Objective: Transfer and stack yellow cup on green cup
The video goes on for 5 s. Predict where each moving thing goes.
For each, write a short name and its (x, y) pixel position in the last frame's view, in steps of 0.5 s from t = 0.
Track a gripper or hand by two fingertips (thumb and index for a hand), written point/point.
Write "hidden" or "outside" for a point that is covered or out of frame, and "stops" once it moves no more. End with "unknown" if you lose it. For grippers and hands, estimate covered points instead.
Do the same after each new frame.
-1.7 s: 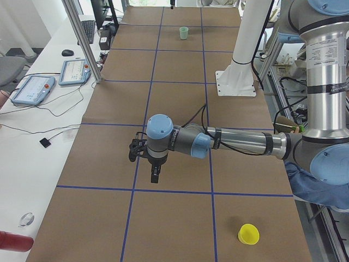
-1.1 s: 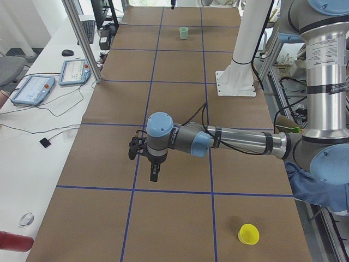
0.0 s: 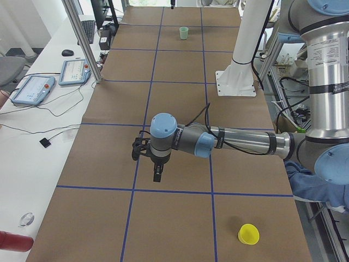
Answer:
robot's left gripper: (157, 179)/(160, 160) (159, 178)/(162, 159) (159, 178)/(162, 160) (161, 175)/(164, 157) (163, 172)/(165, 153) (168, 164)/(164, 147) (173, 166)/(162, 153) (185, 188)/(170, 179) (205, 208)/(186, 204) (221, 208)/(201, 211) (228, 210)/(210, 216)
robot's right gripper: (172, 12)/(173, 8) (172, 12)/(174, 8) (173, 12)/(175, 8) (173, 12)/(175, 9) (173, 12)/(174, 9) (173, 13)/(174, 10) (173, 14)/(174, 10) (174, 16)/(174, 12) (175, 17)/(175, 14) stops

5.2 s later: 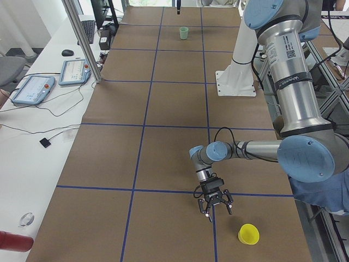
yellow cup: (249, 234) (249, 234) (249, 234) (249, 235) (249, 235) (249, 236) (251, 241) (254, 245) (249, 249) (228, 252) (195, 230)
robot's left gripper: (230, 215)/(212, 222) (239, 217)/(222, 226) (246, 219)/(229, 228) (248, 224)/(232, 234) (250, 229)/(234, 239) (254, 233)/(238, 244) (256, 234)/(241, 245) (258, 240)/(247, 248) (259, 255)/(246, 261) outside (193, 251)/(179, 245)

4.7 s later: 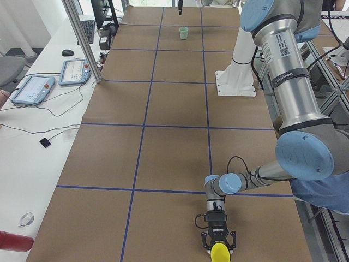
yellow cup: (220, 253) (181, 217) (142, 181) (127, 145) (132, 108) (138, 73) (142, 67) (146, 61) (150, 59) (154, 58) (158, 58)
person's right hand: outside outside (304, 142)/(304, 145) (305, 139)/(304, 141) (306, 135)/(305, 134) (306, 130)/(306, 127) (305, 132)/(304, 132) (303, 134)/(302, 136) stops
robot's left gripper: (227, 261)/(211, 261) (174, 241)/(161, 234) (136, 198)/(129, 187) (118, 148)/(117, 137) (120, 104)/(122, 95) (137, 80)/(142, 73) (144, 67)/(150, 61) (144, 67)/(151, 61) (146, 66)/(154, 63) (155, 65)/(162, 63) (156, 64)/(163, 63)
robot's right gripper: (179, 17)/(180, 15) (178, 17)/(179, 15) (175, 17)/(175, 15) (171, 18)/(171, 15) (167, 19)/(167, 16) (161, 22)/(161, 20) (157, 30)/(158, 28) (157, 37)/(159, 35) (154, 45)/(157, 43) (154, 50)/(158, 48) (160, 53)/(163, 50)

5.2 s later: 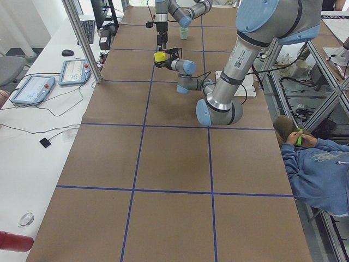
yellow cup: (160, 58) (160, 57) (161, 55) (162, 54) (159, 49) (158, 42) (165, 33) (172, 25) (178, 20) (180, 23) (182, 23)
person's left hand: (300, 134)/(300, 131) (301, 135)/(298, 131) (301, 135)/(297, 131) (300, 133)/(297, 130) (302, 135)/(296, 130) (303, 136)/(295, 131) (302, 136)/(293, 131) stops
robot's left gripper: (156, 63)/(163, 61) (156, 60)/(163, 58) (157, 60)/(164, 58) (158, 59)/(165, 57) (157, 57)/(167, 55) (156, 57)/(166, 54) (153, 60)/(162, 57) (146, 68)/(154, 65) stops
robot's right gripper: (161, 53)/(164, 51) (161, 54)/(164, 52) (161, 55)/(164, 53) (161, 55)/(164, 53) (160, 52)/(160, 51) (156, 39)/(156, 39) (163, 26)/(163, 26) (173, 19)/(173, 19) (178, 20)/(178, 20) (180, 22)/(180, 22) (182, 22)/(182, 22)

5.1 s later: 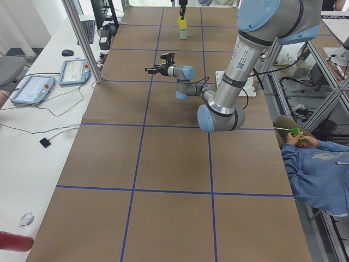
yellow cup: (182, 23) (183, 27) (184, 31) stops
person's right hand: (302, 138)/(300, 141) (304, 135)/(301, 139) (306, 132)/(302, 136) (306, 132)/(302, 136) (306, 132)/(303, 136) outside outside outside outside outside outside
robot's left gripper: (146, 69)/(155, 66) (146, 69)/(155, 66) (146, 70)/(155, 66) (136, 81)/(144, 76) (119, 103)/(126, 95) (110, 129)/(116, 118) (112, 166)/(116, 149) (135, 194)/(138, 175) (141, 190)/(142, 170) (141, 190)/(142, 170) (149, 186)/(150, 167)
robot's right gripper: (182, 22)/(182, 22) (181, 23)/(182, 23) (181, 25)/(182, 23) (180, 25)/(182, 20) (174, 19)/(176, 15) (170, 17)/(172, 12) (165, 14)/(168, 10) (160, 12)/(162, 7) (160, 12)/(162, 7) (162, 11)/(163, 7) (164, 11)/(165, 7)

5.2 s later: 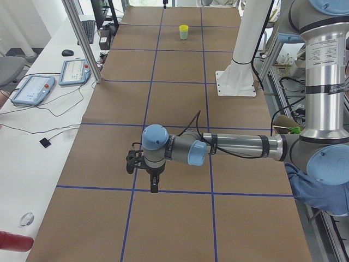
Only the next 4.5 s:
robot's left gripper: (155, 189)/(156, 170) (162, 180)/(163, 161) (165, 181)/(166, 163) (166, 181)/(167, 163) (167, 181)/(167, 162) (168, 180)/(168, 161) (168, 185)/(168, 167) (164, 182)/(165, 164) (162, 180)/(163, 162) (157, 175)/(157, 158)
robot's right gripper: (165, 11)/(166, 7) (169, 10)/(171, 6) (171, 10)/(172, 6) (174, 12)/(174, 7) (175, 11)/(175, 6) (176, 8)/(177, 3) (178, 7)/(179, 3) stops

